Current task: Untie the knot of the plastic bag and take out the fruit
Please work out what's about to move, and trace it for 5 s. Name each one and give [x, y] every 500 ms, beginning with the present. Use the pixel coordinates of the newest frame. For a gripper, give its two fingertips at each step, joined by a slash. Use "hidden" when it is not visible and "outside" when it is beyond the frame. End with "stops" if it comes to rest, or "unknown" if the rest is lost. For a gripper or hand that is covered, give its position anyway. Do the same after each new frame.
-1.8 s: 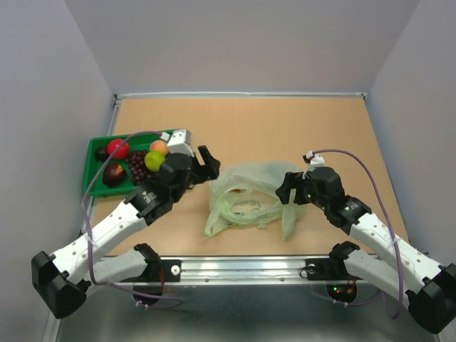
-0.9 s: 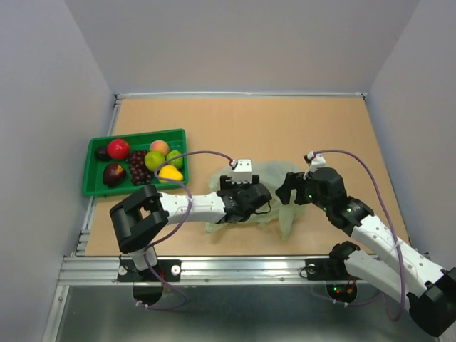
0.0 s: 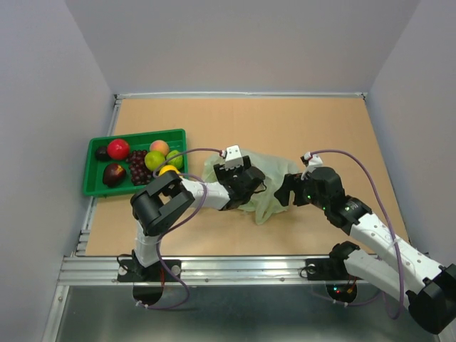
light green plastic bag: [252, 184] [248, 176] [247, 172] [246, 172] [245, 175] [245, 176] [248, 180] [248, 185] stops
small red apple: hidden hidden hidden hidden hidden [229, 168] [233, 173] hidden hidden hidden [120, 165]
dark green avocado: hidden hidden [257, 167] [257, 169] hidden [254, 171] [255, 172] [257, 175] stops
large dark red apple: [114, 175] [114, 175] [114, 175] [114, 175] [114, 175] [114, 175] [114, 175] [114, 175] hidden hidden [105, 180]
robot's left gripper: [224, 171]/[243, 166] [224, 172]/[244, 169] [224, 171]/[244, 168] [217, 165]/[236, 160] [222, 159]/[238, 156] [218, 164]/[234, 162] [233, 183]/[250, 187] [178, 147]/[195, 141] [122, 155]/[134, 142] [114, 155]/[130, 139] [160, 146]/[182, 143]
robot's right gripper: [274, 194]/[290, 190] [262, 168]/[280, 162] [264, 160]/[270, 158] [270, 165]/[270, 165] [262, 178]/[262, 178] [269, 174]/[269, 174] [276, 169]/[276, 169] [282, 181]/[282, 181] [281, 179]/[281, 179] [281, 179]/[281, 179] [287, 181]/[287, 181]

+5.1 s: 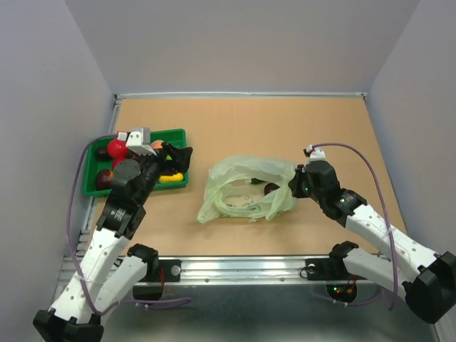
dark green avocado: [258, 178] hidden hidden hidden hidden [266, 175] [261, 182] [239, 164] [154, 135] hidden [127, 155]
robot's left gripper: [170, 148]/[191, 148] [244, 181]/[263, 190] [259, 178]/[273, 185] [258, 171]/[276, 180] [266, 173]/[271, 176] [259, 181]/[263, 183] [253, 194]/[257, 197] [241, 169]/[246, 171] [153, 152]/[158, 149] [134, 170]/[146, 155] [151, 156]/[170, 144]
robot's right gripper: [289, 183]/[289, 183] [293, 185]/[293, 185] [288, 187]/[288, 187] [283, 191]/[283, 191] [279, 194]/[279, 194] [285, 184]/[285, 184] [292, 175]/[292, 175] [288, 178]/[288, 178] [288, 179]/[288, 179] [287, 179]/[287, 179] [279, 179]/[298, 176]

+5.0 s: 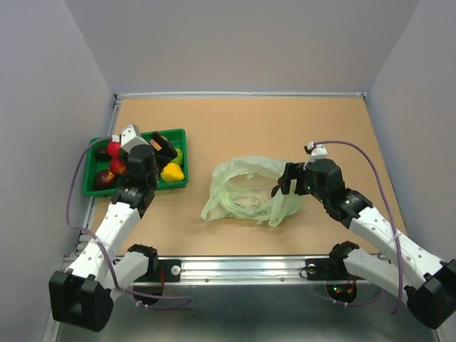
light green plastic bag: [253, 190] [258, 191] [262, 190] [260, 189] [252, 192] [252, 193] [250, 193] [247, 193] [244, 192] stops
small dark red plum: [277, 192] [279, 192] [283, 192] [276, 187] [262, 185] [251, 192] hidden hidden hidden hidden hidden
robot's left gripper: [151, 156]/[170, 144] [224, 168]/[244, 173] [236, 188]/[256, 195] [234, 197]/[254, 200] [228, 198]/[248, 200] [231, 187]/[250, 188] [240, 195]/[260, 193] [238, 188]/[257, 183] [238, 187]/[251, 183] [240, 198]/[254, 197] [183, 149]/[196, 144]
robot's right gripper: [278, 179]/[298, 176] [286, 182]/[306, 182] [295, 185]/[307, 186] [274, 174]/[274, 174] [275, 182]/[275, 182] [277, 185]/[277, 185] [277, 189]/[277, 189] [273, 191]/[273, 191] stops

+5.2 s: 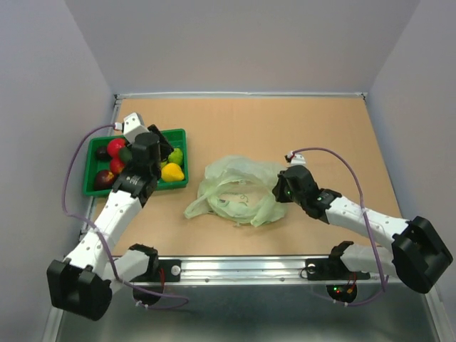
dark purple round fruit: hidden hidden hidden hidden hidden hidden hidden hidden [244, 182] [231, 181] [192, 153]
robot's left gripper: [152, 146]/[165, 139] [128, 135]/[142, 130] [128, 141]/[148, 136] [182, 134]/[205, 132] [229, 194]/[249, 196] [223, 186]/[243, 185] [227, 177]/[247, 176] [233, 175]/[247, 174] [237, 179]/[252, 181] [241, 187]/[256, 192] [154, 149]/[169, 143]
robot's right gripper: [273, 190]/[273, 190] [273, 187]/[273, 187] [273, 189]/[273, 189] [273, 188]/[273, 188] [273, 188]/[273, 188] [269, 187]/[269, 187] [265, 194]/[265, 194] [265, 195]/[265, 195] [274, 189]/[274, 189] [281, 190]/[281, 190] [282, 185]/[282, 185]

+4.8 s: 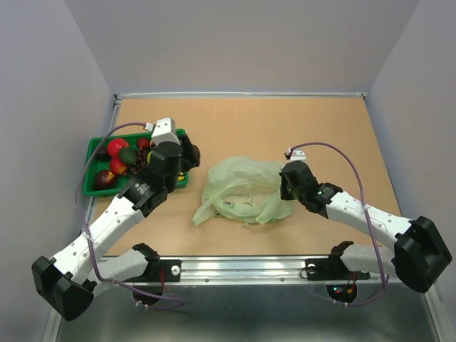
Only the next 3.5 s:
light green plastic bag: [247, 190] [249, 189] [250, 188] [260, 181] [283, 168] [310, 161] [316, 160] [316, 160]
dark purple round fruit: [192, 153] hidden hidden [153, 174] stops
robot's left gripper: [182, 154]/[198, 151] [139, 158]/[153, 151] [142, 171]/[156, 165] [139, 171]/[160, 162] [102, 165]/[127, 150] [41, 211]/[67, 188] [32, 225]/[58, 203] [42, 219]/[66, 198]
robot's right gripper: [281, 188]/[281, 188] [284, 187]/[284, 187] [285, 186]/[285, 186] [286, 183]/[286, 183] [324, 170]/[326, 171] [320, 161]/[345, 169] [351, 166]/[376, 171] [341, 172]/[365, 176]

